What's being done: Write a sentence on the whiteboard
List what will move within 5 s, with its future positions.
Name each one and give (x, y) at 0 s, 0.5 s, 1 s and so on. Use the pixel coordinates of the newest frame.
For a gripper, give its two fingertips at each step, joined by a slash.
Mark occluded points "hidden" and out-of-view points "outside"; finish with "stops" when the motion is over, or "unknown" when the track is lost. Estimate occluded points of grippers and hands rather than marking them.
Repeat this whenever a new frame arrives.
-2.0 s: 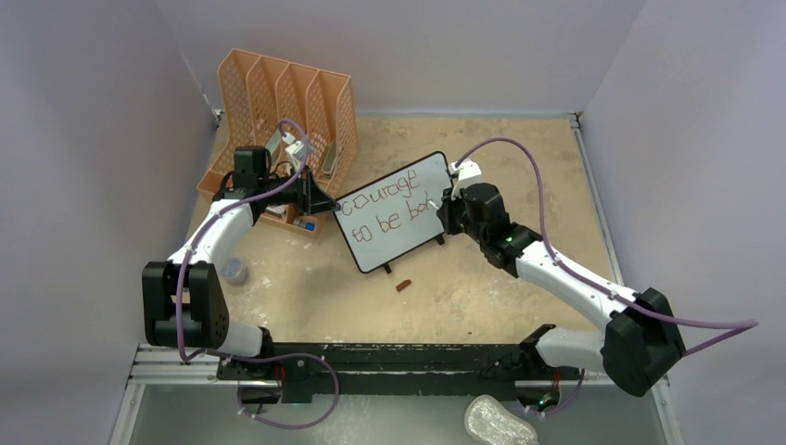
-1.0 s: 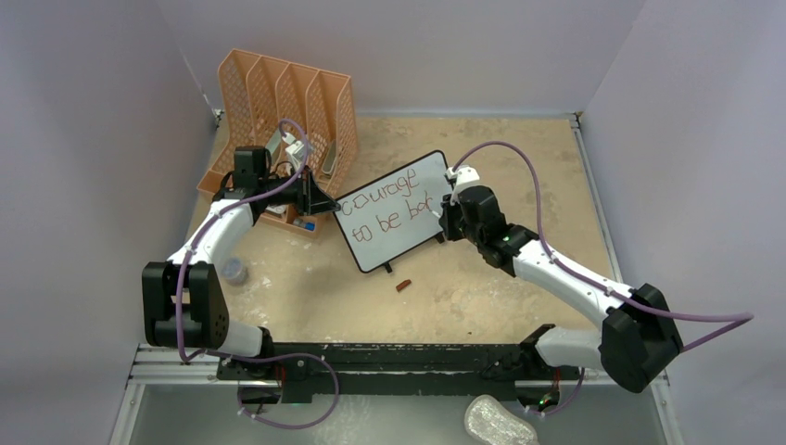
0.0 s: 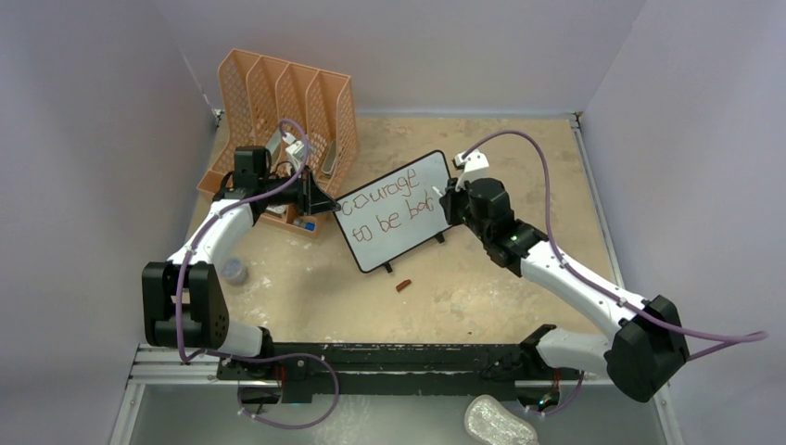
white marker: (447, 200) (444, 200) (442, 201) (444, 204) (446, 209) (447, 213) (448, 216) (449, 217) (456, 207) (470, 201) (482, 204)
robot's left gripper: (339, 204)/(340, 205) (339, 204)/(340, 205) (339, 204)/(340, 205) (339, 204)/(340, 205) (339, 204)/(340, 205) (339, 204)/(340, 205) (339, 204)/(340, 205) (338, 204)/(339, 204) (332, 200)/(339, 205) (310, 186)/(329, 191) (358, 229)/(380, 242)
robot's right gripper: (442, 198)/(445, 197) (439, 196)/(441, 196) (438, 198)/(441, 197) (439, 202)/(442, 202) (440, 207)/(443, 207) (442, 212)/(444, 211) (442, 214)/(445, 213) (444, 217)/(446, 216) (452, 204)/(455, 204) (468, 197)/(470, 197) (479, 205)/(482, 204)

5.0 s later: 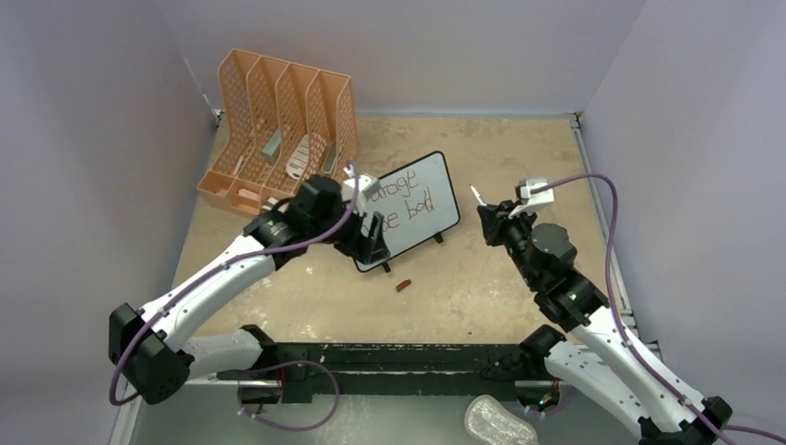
white marker: (483, 204) (490, 203) (490, 203) (490, 203) (489, 203) (476, 203) (459, 213) (443, 223) (426, 233) stops
red marker cap: (403, 285) hidden hidden hidden hidden hidden hidden hidden (392, 232) stops
robot's left gripper: (366, 239)/(388, 254) (391, 280)/(407, 297) (396, 286)/(405, 297) (400, 284)/(407, 294) (401, 289)/(403, 292) (396, 257)/(398, 260) (389, 233)/(390, 236) (383, 224)/(384, 228) (388, 230)/(388, 234) stops
robot's right gripper: (481, 204)/(484, 204) (487, 204)/(489, 204) (487, 204)/(490, 203) (487, 204)/(489, 203) (486, 204)/(489, 204) (474, 204)/(476, 203) (454, 210)/(456, 208) (432, 233)/(433, 231) (429, 236)/(430, 234) stops

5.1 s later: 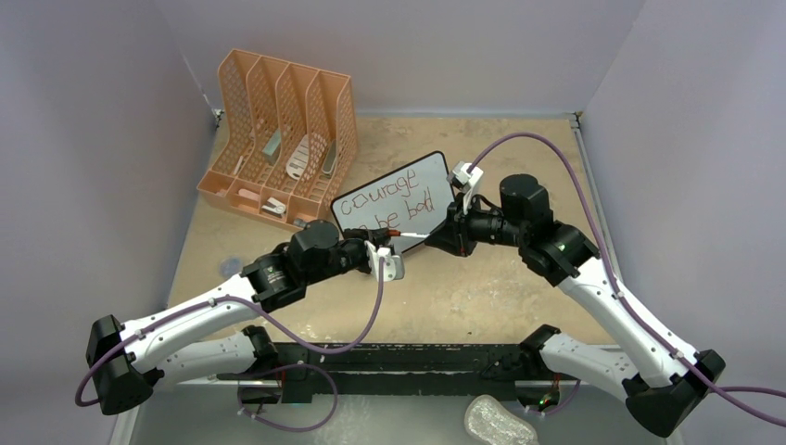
white marker: (420, 236) (422, 238) (422, 241) (422, 245) (420, 247) (419, 252) (419, 255) (418, 257) (416, 258) (413, 259) (413, 267)
red marker cap: (393, 232) (398, 236) (402, 238) hidden hidden hidden (394, 257) (394, 257) (393, 258) hidden hidden
robot's left gripper: (389, 231)/(390, 235) (395, 234)/(395, 239) (398, 239)/(398, 243) (398, 245)/(398, 249) (432, 244)/(432, 245) (389, 225)/(392, 249) (394, 237)/(393, 260) (399, 255)/(397, 269) (399, 263)/(399, 266) (397, 266)/(396, 269) (388, 247)/(389, 266)
robot's right gripper: (426, 238)/(427, 236) (424, 239)/(425, 237) (420, 241)/(422, 240) (415, 247)/(417, 245) (410, 246)/(411, 245) (416, 250)/(418, 248) (416, 260)/(416, 258) (415, 258)/(415, 256) (413, 260)/(413, 258) stops

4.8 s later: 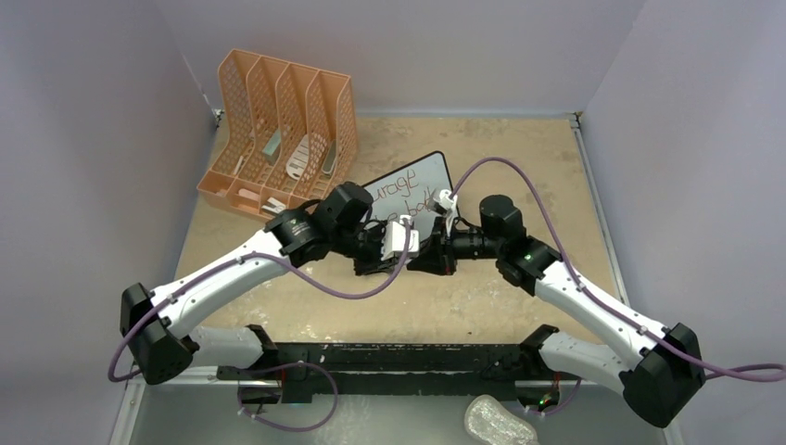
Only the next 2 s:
white marker: (410, 262) (420, 279) (422, 284) (423, 290) (425, 295)
robot's left gripper: (395, 261)/(395, 270) (373, 218)/(383, 243) (298, 172)/(338, 188) (264, 176)/(308, 183) (239, 194)/(285, 193)
robot's right gripper: (407, 263)/(408, 261) (415, 280)/(416, 278) (415, 283)/(419, 282) (419, 268)/(440, 264) (484, 200)/(517, 206)

